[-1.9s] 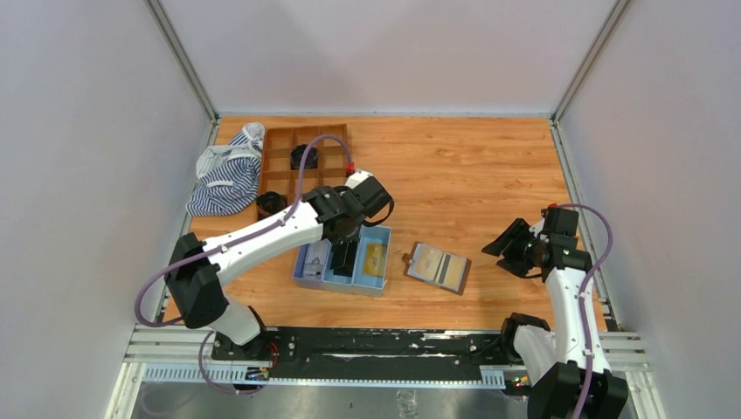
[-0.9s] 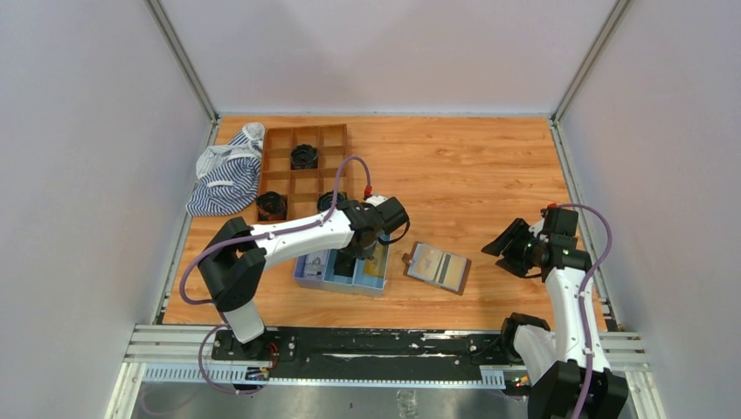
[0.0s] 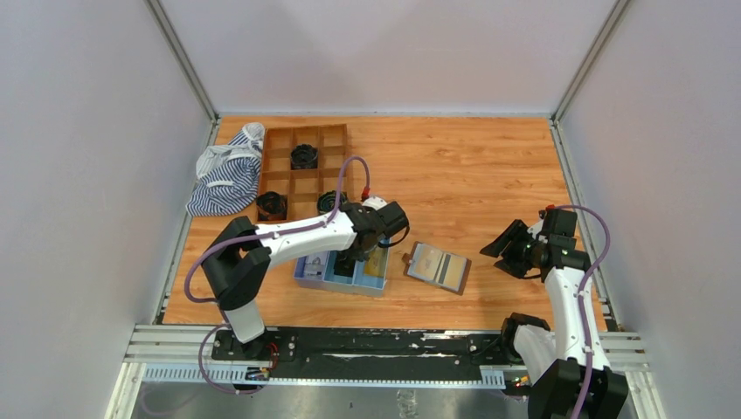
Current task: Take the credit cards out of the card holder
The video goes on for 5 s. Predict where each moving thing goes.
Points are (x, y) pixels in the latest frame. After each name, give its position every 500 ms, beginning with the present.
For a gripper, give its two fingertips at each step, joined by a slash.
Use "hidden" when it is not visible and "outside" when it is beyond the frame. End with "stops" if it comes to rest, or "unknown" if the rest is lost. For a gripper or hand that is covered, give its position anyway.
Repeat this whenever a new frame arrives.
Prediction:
robot's left gripper: (344, 251)/(350, 253) (359, 242)/(367, 244) (409, 235)/(417, 238) (441, 265)/(448, 268) (437, 268)/(445, 270) (435, 268)/(441, 269) stops
robot's right gripper: (482, 250)/(494, 262) (482, 250)/(494, 261) (466, 256)/(478, 265) (456, 266)/(463, 272) (453, 268)/(460, 273) (454, 266)/(459, 270) (456, 265)/(461, 270) (450, 269)/(455, 273) stops

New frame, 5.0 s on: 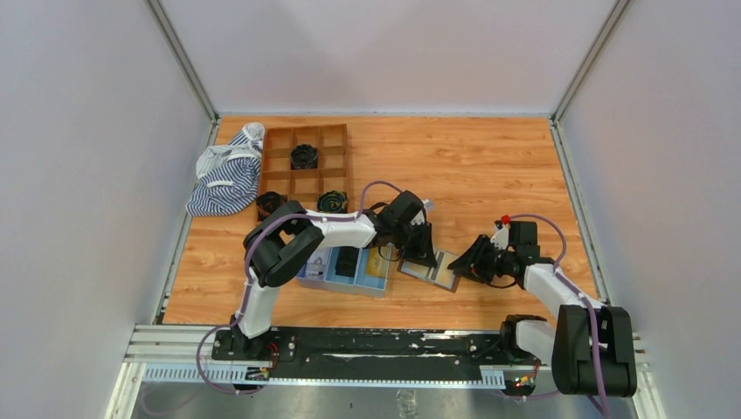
brown card holder: (430, 267) (428, 265) (429, 264) (447, 265) (445, 261) (443, 257) (441, 253) (437, 250) stops
gold credit card with black stripe: (445, 271) (443, 270) (443, 270) (461, 270) (458, 266) (455, 263) (452, 259) (448, 255) (445, 254) (441, 251) (437, 247)
robot's left gripper: (433, 265)/(436, 265) (432, 264)/(434, 264) (433, 263)/(433, 263) (451, 261)/(451, 261) (445, 254)/(445, 254) (444, 254)/(444, 254) (441, 252)/(443, 251) (439, 249)/(440, 249) (437, 248)/(437, 248) (430, 243)/(430, 243) (426, 239)/(426, 239)
robot's right gripper: (448, 266)/(453, 270) (445, 266)/(449, 270) (447, 266)/(452, 270) (462, 261)/(468, 266) (461, 260)/(467, 266) (457, 258)/(462, 264) (453, 256)/(458, 261) (450, 253)/(454, 258) stops

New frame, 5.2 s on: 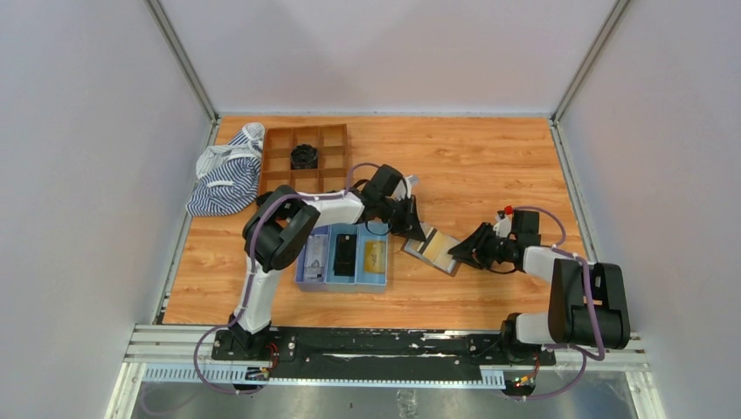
gold credit card with black stripe: (435, 245) (428, 241) (429, 238) (427, 232) (413, 224) (389, 224) (372, 231) (361, 237) (365, 246) (370, 255) (373, 257)
robot's left gripper: (426, 238)/(426, 238) (423, 232)/(423, 232) (427, 232)/(427, 232) (425, 226)/(425, 226) (414, 218)/(414, 218) (382, 224)/(382, 224) (364, 229)/(364, 229) (365, 232)/(365, 232) (369, 244)/(369, 244) (372, 250)/(374, 251) (383, 229)/(398, 233)

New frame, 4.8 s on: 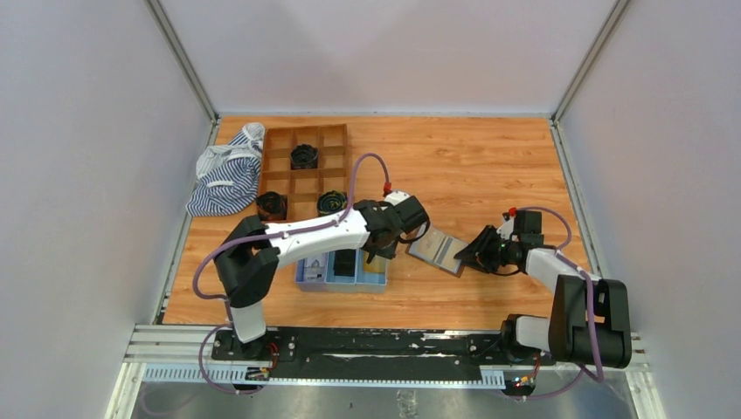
robot's left gripper: (374, 247)/(384, 251) (410, 217)/(425, 222) (414, 232)/(427, 234) (422, 236)/(435, 239) (420, 237)/(433, 239) (422, 238)/(434, 241) (409, 219)/(421, 221) (413, 223)/(423, 224) (420, 235)/(429, 236) (419, 241)/(422, 241) (420, 241)/(420, 241)
robot's right gripper: (456, 255)/(461, 260) (460, 251)/(466, 256) (457, 251)/(463, 256) (455, 250)/(461, 256) (455, 251)/(461, 257) (443, 236)/(449, 240) (429, 232)/(435, 237) (435, 235)/(440, 238) (439, 243)/(442, 245) stops

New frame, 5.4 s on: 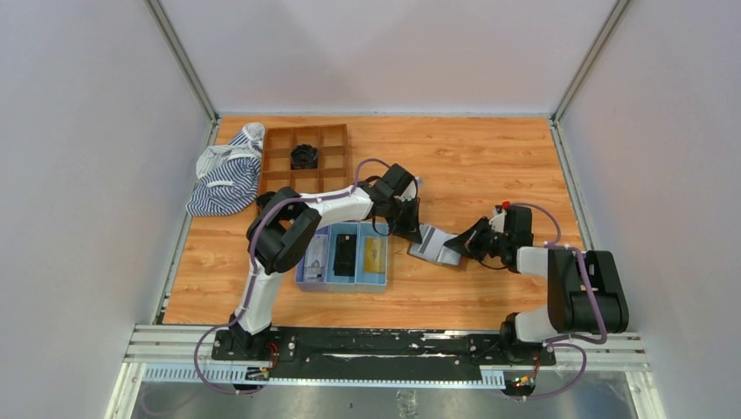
silver credit card: (433, 243) (433, 243) (434, 243) (437, 244) (442, 241) (446, 238) (445, 230) (438, 223) (419, 221) (359, 223) (313, 238)
robot's left gripper: (421, 242)/(421, 242) (421, 242)/(421, 242) (421, 242)/(421, 242) (421, 242)/(421, 242) (421, 241)/(421, 241) (408, 227)/(417, 227) (421, 224)/(435, 223) (433, 223)/(439, 221) (426, 221)/(426, 221) (363, 217)/(363, 217) (305, 238)/(305, 238)
robot's right gripper: (445, 243)/(445, 243) (442, 241)/(444, 244) (440, 242)/(440, 242) (447, 244)/(447, 244) (458, 244)/(458, 244) (460, 236)/(460, 236) (452, 225)/(452, 225) (444, 221)/(444, 221) (439, 222)/(444, 229) (443, 223)/(453, 231) (443, 225)/(453, 234)

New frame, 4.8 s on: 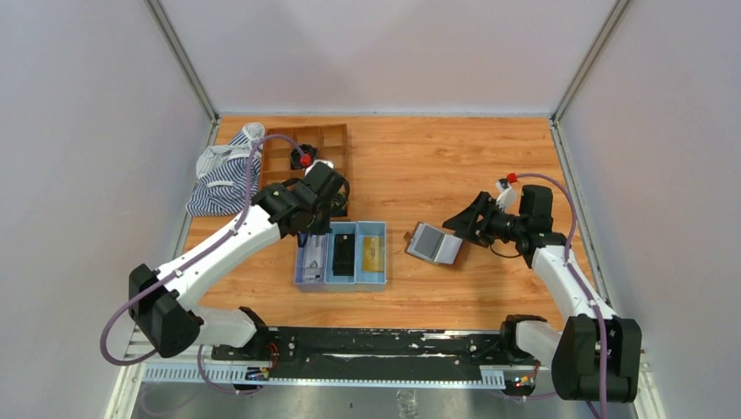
silver credit card: (313, 235) (313, 243) (314, 250) (314, 255) stops
robot's left gripper: (320, 226)/(320, 226) (303, 243)/(303, 243) (304, 248)/(306, 249) (305, 246)/(315, 248) (346, 211)/(360, 212) (418, 231)/(431, 234) (427, 238)/(439, 239) (418, 238)/(431, 240) (410, 236)/(424, 239) (412, 237)/(425, 240) (416, 236)/(426, 237)
robot's right gripper: (443, 225)/(453, 233) (443, 226)/(453, 234) (443, 226)/(453, 234) (443, 226)/(453, 234) (440, 230)/(453, 237) (447, 249)/(454, 252) stops

